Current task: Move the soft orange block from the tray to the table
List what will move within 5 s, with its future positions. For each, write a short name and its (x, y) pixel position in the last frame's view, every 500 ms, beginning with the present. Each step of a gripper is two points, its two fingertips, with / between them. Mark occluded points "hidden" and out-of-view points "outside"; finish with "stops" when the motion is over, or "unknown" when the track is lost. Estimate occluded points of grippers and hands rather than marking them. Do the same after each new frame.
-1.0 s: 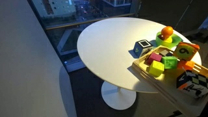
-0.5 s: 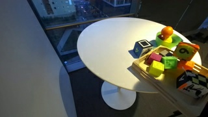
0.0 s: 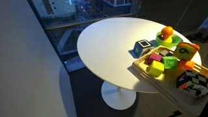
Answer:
soft orange block with number 6: (186, 51) (186, 51) (186, 51) (186, 51) (186, 51) (186, 51) (186, 51) (186, 51) (184, 51) (187, 49) (194, 44)
black robot gripper: outside outside outside outside outside (206, 37)/(203, 31) (200, 44)/(197, 37) (192, 49)/(190, 42) (188, 50)/(187, 45) (190, 48)/(189, 44) (198, 43)/(197, 39)

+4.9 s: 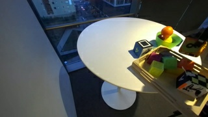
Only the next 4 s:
soft orange block with number 6: (192, 46) (199, 39) (202, 40) (200, 46) (198, 53) (197, 58) stops
black robot gripper: (196, 46)/(195, 41) (204, 38)/(202, 34) (207, 39)/(205, 35) (204, 41)/(201, 36) (200, 43)/(198, 36) (197, 44)/(195, 37) outside outside outside

